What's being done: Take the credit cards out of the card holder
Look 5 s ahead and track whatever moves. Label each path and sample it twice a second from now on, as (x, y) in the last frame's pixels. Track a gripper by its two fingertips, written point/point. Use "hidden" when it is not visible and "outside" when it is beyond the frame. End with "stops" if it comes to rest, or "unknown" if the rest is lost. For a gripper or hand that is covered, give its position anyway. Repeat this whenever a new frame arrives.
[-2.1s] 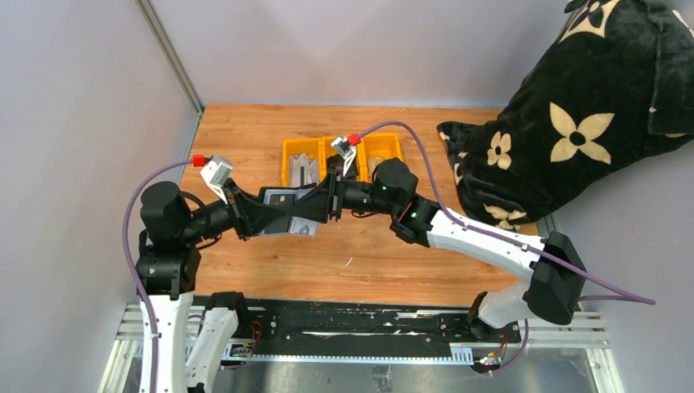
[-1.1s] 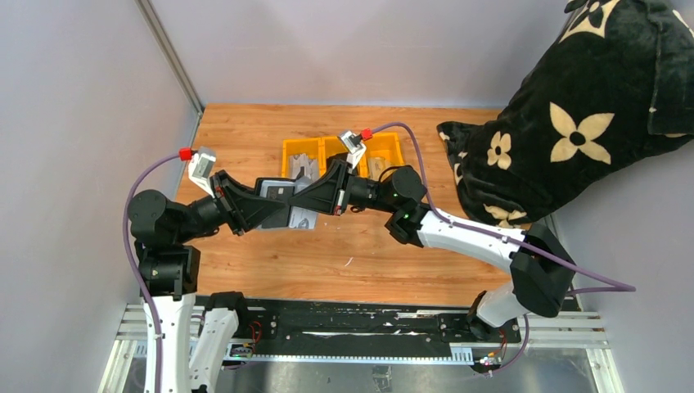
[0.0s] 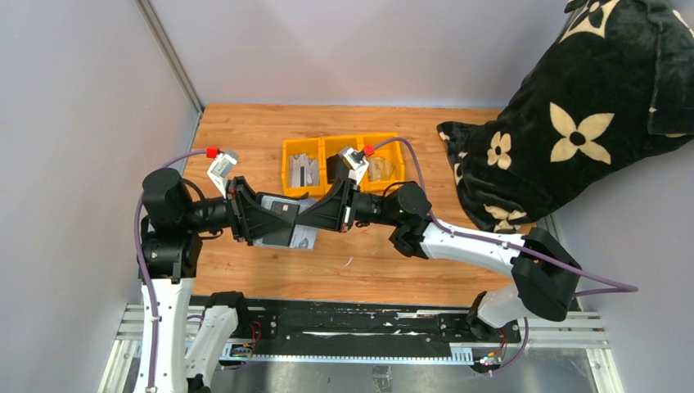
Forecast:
black card: (281, 224) (283, 225) (283, 223) (283, 221) (284, 224) (286, 226) (294, 223) (315, 206) (335, 190) (350, 177) (347, 174)
robot's left gripper: (291, 220)/(291, 223) (290, 220)/(290, 223) (289, 218)/(289, 221) (289, 215)/(289, 218) (289, 219)/(290, 221) (289, 219)/(290, 223) (289, 215)/(289, 218) (288, 211)/(288, 213) stops
robot's right gripper: (295, 218)/(295, 218) (300, 219)/(300, 219) (303, 222)/(302, 219) (293, 217)/(292, 216) (296, 221)/(296, 221) (300, 224)/(300, 224) (306, 226)/(306, 226) (302, 221)/(301, 220) (318, 211)/(318, 211) (348, 148)/(348, 148) (338, 149)/(338, 149)

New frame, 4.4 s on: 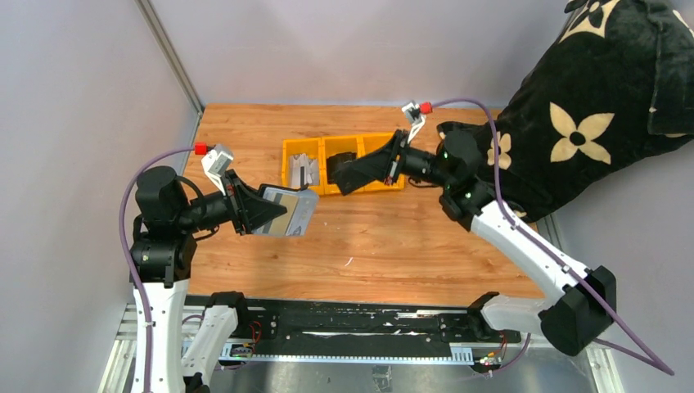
grey card holder: (285, 211) (286, 212) (287, 214) (287, 216) (289, 221) (289, 228) (294, 234) (300, 233) (296, 234) (297, 236) (303, 240)
silver-white printed card: (291, 224) (291, 225) (291, 227) (291, 229) (293, 234) (294, 241) (303, 247) (309, 249) (305, 251) (306, 250) (311, 256)
robot's left gripper: (285, 205)/(286, 207) (284, 210)/(286, 213) (286, 211)/(287, 213) (286, 211)/(288, 213) (287, 211)/(288, 214) (289, 223)/(290, 226) (289, 227)/(290, 238) (286, 224)/(288, 230) (285, 224)/(288, 232) (288, 233)/(288, 235) (286, 229)/(291, 249)
robot's right gripper: (350, 164)/(350, 164) (338, 143)/(338, 143) (333, 155)/(333, 155) (331, 154)/(337, 149) (327, 130)/(339, 111) (304, 238)/(296, 213) (293, 230)/(293, 230) (306, 221)/(306, 221) (299, 222)/(299, 222) (292, 227)/(291, 218) (296, 228)/(295, 226)

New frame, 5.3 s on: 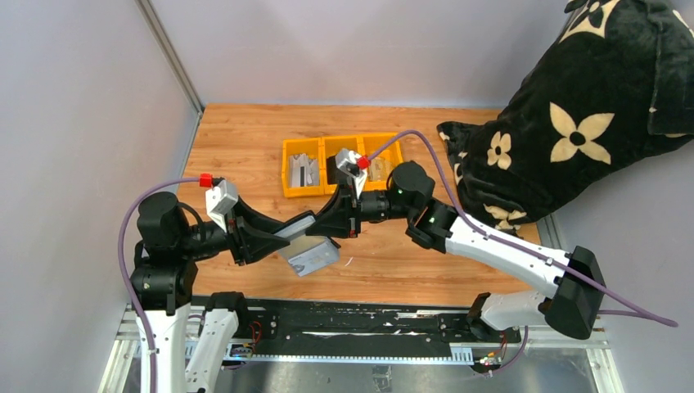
grey card holder: (306, 242) (300, 237) (296, 232) (295, 233) (294, 233) (291, 232) (289, 231) (287, 221) (280, 214) (278, 214) (283, 217)
silver-white printed card: (313, 258) (307, 256) (302, 250) (300, 252) (297, 252) (293, 249) (288, 246) (281, 235) (276, 224) stops
robot's left gripper: (287, 230)/(289, 240) (287, 229)/(291, 250) (289, 235)/(290, 246) (289, 233)/(290, 241) (289, 233)/(289, 235) (290, 239)/(290, 240) (285, 223)/(293, 253) (285, 225)/(291, 247) (281, 220)/(284, 224) (278, 222)/(281, 225) (274, 221)/(288, 240)
robot's right gripper: (306, 227)/(306, 225) (307, 224)/(307, 222) (310, 214)/(310, 212) (307, 218)/(307, 216) (299, 237)/(296, 224) (297, 235)/(296, 229) (304, 234)/(304, 231) (300, 211)/(300, 207) (298, 216)/(300, 200) (293, 215)/(296, 198) (292, 213)/(293, 210)

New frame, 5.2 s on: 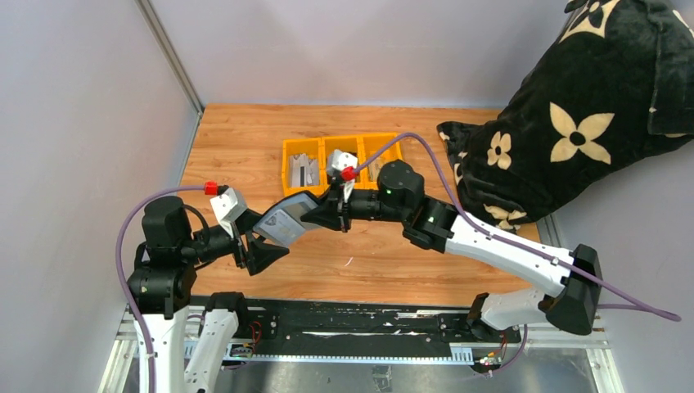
robot's left gripper: (277, 223)/(289, 248) (287, 234)/(290, 255) (290, 241)/(290, 247) (285, 224)/(288, 228) (287, 228)/(289, 231) (289, 233)/(291, 237) (290, 234)/(291, 239) (291, 239)/(291, 246) stops
robot's right gripper: (301, 215)/(301, 212) (304, 221)/(304, 219) (308, 222)/(308, 220) (326, 191)/(330, 177) (302, 220)/(303, 212) (299, 222)/(297, 217) (294, 218)/(294, 218) (296, 220)/(296, 220) (304, 226)/(304, 226) stops

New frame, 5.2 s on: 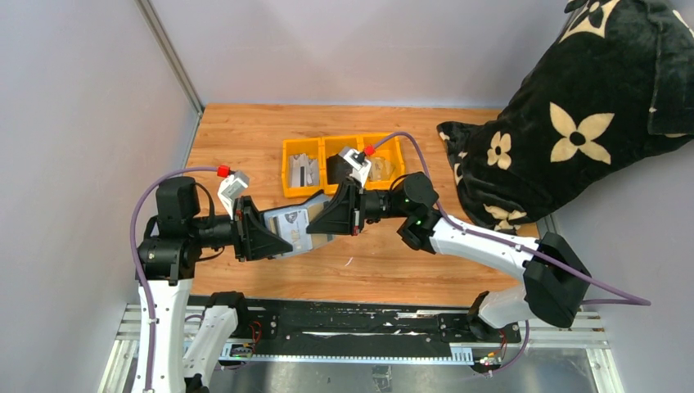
grey card holder: (296, 225) (295, 225) (291, 231) (288, 238) (289, 236) (290, 235) (291, 233) (290, 233) (291, 232) (290, 230) (285, 220)
silver-white printed card: (294, 229) (293, 229) (288, 234) (283, 240) (286, 239) (289, 238) (293, 236) (303, 232) (302, 232) (300, 232) (328, 204)
robot's left gripper: (291, 240)/(292, 245) (291, 240)/(292, 245) (291, 239)/(291, 246) (292, 242)/(291, 250) (292, 242)/(291, 249) (292, 242)/(291, 248) (291, 241)/(291, 246) (291, 239)/(290, 245) (291, 239)/(290, 244) (290, 236)/(291, 241) (287, 227)/(288, 231)
robot's right gripper: (307, 230)/(307, 230) (309, 231)/(309, 230) (297, 230)/(297, 230) (292, 242)/(292, 242) (298, 240)/(298, 240) (303, 238)/(303, 238) (300, 235)/(300, 235) (311, 223)/(311, 223) (309, 227)/(309, 227) (304, 234)/(302, 232) (325, 204)/(325, 204)

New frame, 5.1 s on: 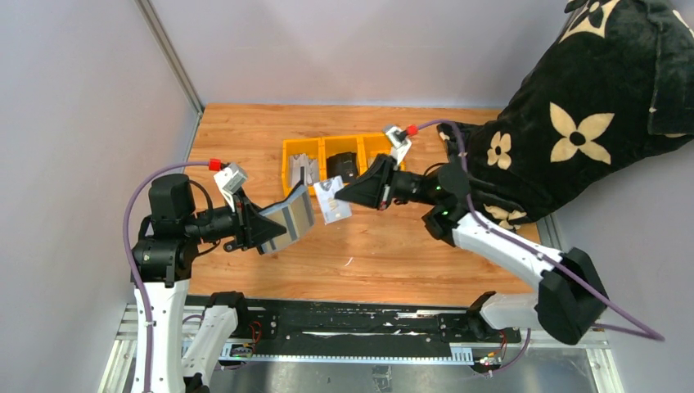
grey card holder: (284, 218) (274, 209) (285, 215) (287, 216) (289, 218) (290, 219) (289, 224) (291, 227) (291, 226) (297, 225) (299, 225)
silver-white printed card: (332, 200) (330, 152) (301, 159) (302, 164) (303, 169) stops
robot's left gripper: (284, 224)/(286, 227) (274, 214)/(278, 217) (281, 222)/(283, 227) (283, 225)/(285, 231) (283, 225)/(285, 231) (283, 226)/(285, 232) (284, 228)/(285, 234) (285, 230)/(286, 236) stops
robot's right gripper: (334, 194)/(334, 194) (332, 147)/(332, 147) (299, 148)/(299, 148) (294, 159)/(294, 159) (287, 154)/(299, 153) (312, 138)/(324, 130) (314, 206)/(314, 187) (311, 234)/(308, 220) (302, 225)/(302, 221) (304, 221)/(305, 218) (305, 219)/(306, 216)

